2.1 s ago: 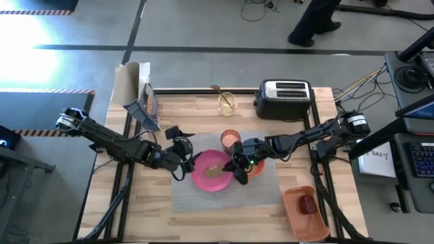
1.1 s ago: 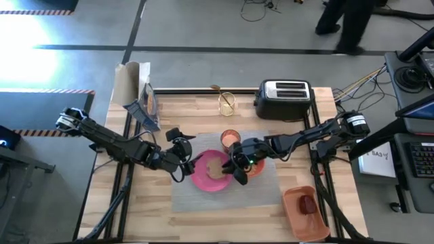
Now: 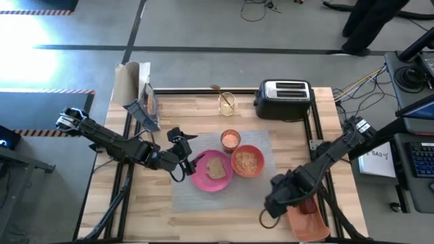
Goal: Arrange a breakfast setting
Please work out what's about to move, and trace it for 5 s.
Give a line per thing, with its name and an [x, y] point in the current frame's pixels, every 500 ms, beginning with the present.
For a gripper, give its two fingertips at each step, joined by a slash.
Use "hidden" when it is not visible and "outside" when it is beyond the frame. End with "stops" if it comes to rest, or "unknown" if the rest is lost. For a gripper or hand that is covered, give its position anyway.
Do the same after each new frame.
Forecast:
red apple: [307, 205] [307, 205] [307, 205] [307, 205] [305, 205] [300, 209] [300, 209] [299, 214] [282, 200] [245, 164] [224, 151]
robot's left gripper: [198, 137]/[205, 153] [198, 137]/[205, 153] [199, 137]/[205, 154] [199, 137]/[205, 154] [199, 138]/[205, 155] [199, 138]/[205, 155] [200, 139]/[205, 156] [200, 139]/[205, 156] [200, 139]/[205, 156] [201, 138]/[207, 155] [209, 144]/[212, 163]
robot's right gripper: [282, 213]/[291, 208] [301, 217]/[313, 210] [300, 214]/[311, 208] [292, 216]/[302, 209] [294, 212]/[305, 205] [293, 213]/[303, 207] [294, 212]/[303, 205] [295, 217]/[301, 211] [282, 211]/[287, 206] [246, 157]/[251, 150] [223, 153]/[227, 145]

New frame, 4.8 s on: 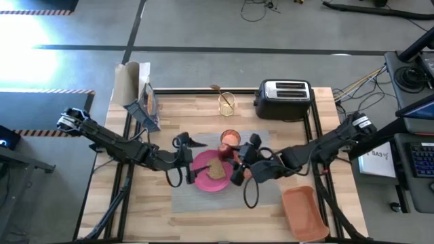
red apple: [226, 152] [222, 151] [218, 152] [213, 157] [211, 158] [211, 157] [211, 156] [209, 150] [199, 137] hidden hidden
robot's left gripper: [207, 144]/[211, 163] [209, 143]/[213, 162] [210, 143]/[213, 162] [213, 146]/[215, 166] [213, 146]/[215, 166] [213, 146]/[215, 164] [214, 149]/[215, 161] [212, 145]/[214, 156] [197, 130]/[201, 139] [181, 143]/[184, 152] [188, 145]/[190, 154]
robot's right gripper: [225, 156]/[229, 148] [223, 151]/[227, 143] [216, 159]/[218, 149] [212, 162]/[214, 152] [211, 164]/[213, 154] [211, 164]/[213, 154] [212, 165]/[214, 153] [218, 160]/[222, 146] [226, 151]/[231, 139] stops

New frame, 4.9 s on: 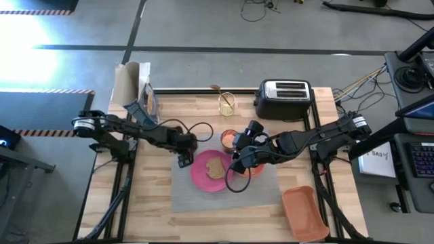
robot's left gripper: [186, 145]/[189, 154] [192, 142]/[195, 153] [196, 140]/[198, 152] [198, 138]/[200, 151] [187, 132]/[189, 145] [186, 132]/[187, 145] [191, 129]/[192, 143] [187, 121]/[190, 135] [183, 117]/[188, 130] stops
robot's right gripper: [228, 148]/[233, 137] [229, 149]/[234, 138] [231, 142]/[237, 131] [238, 130]/[244, 121] [234, 117]/[240, 109] [231, 117]/[237, 108] [223, 105]/[229, 97] [218, 98]/[223, 92] [218, 92]/[223, 86] [218, 94]/[222, 89] [219, 91]/[220, 91]

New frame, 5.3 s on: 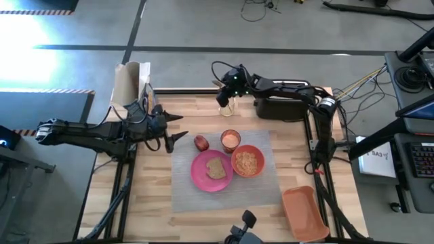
gold spoon: [224, 93] [233, 89] [254, 104] [264, 129] [267, 153] [267, 165] [278, 161] [274, 164] [264, 167] [258, 170] [255, 174]
orange bowl of cereal: [248, 161] [248, 161] [248, 161] [248, 161] [248, 161] [248, 161] [248, 161] [248, 161] [246, 163] [242, 165] [240, 166]
robot's left gripper: [183, 117]/[188, 130] [183, 117]/[188, 130] [183, 117]/[188, 130] [183, 121]/[187, 134] [185, 127]/[188, 140] stops
robot's right gripper: [218, 90]/[219, 90] [227, 86]/[227, 86] [248, 98]/[248, 98] [260, 126]/[260, 126] [265, 148]/[265, 148] [261, 158]/[261, 158] [275, 155]/[275, 155] [268, 158]/[268, 158] [260, 160]/[260, 160] [251, 165]/[251, 165] [250, 165]/[251, 165]

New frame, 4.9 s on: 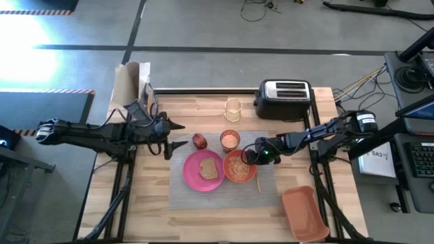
robot's left gripper: [185, 128]/[188, 141] [186, 128]/[188, 141] [186, 128]/[189, 140] [186, 133]/[188, 146] [188, 138]/[188, 151] [187, 140]/[187, 153] [187, 140]/[187, 153] [185, 139]/[185, 151] [177, 138]/[176, 150] [172, 136]/[170, 148] [170, 135]/[168, 147]
robot's right gripper: [251, 165]/[251, 165] [254, 162]/[258, 162] [260, 142]/[263, 141] [260, 128]/[262, 126] [256, 127]/[257, 124] [261, 131]/[262, 129] stops

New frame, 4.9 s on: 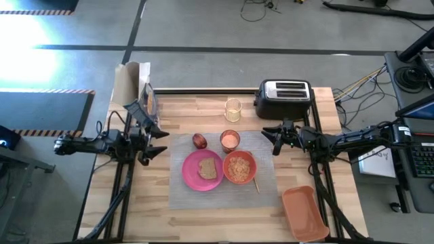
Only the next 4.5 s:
robot's right gripper: [261, 132]/[262, 129] [261, 132]/[262, 129] [261, 132]/[262, 129] [262, 132]/[263, 129] [268, 132]/[268, 130] [273, 132]/[274, 129] stops

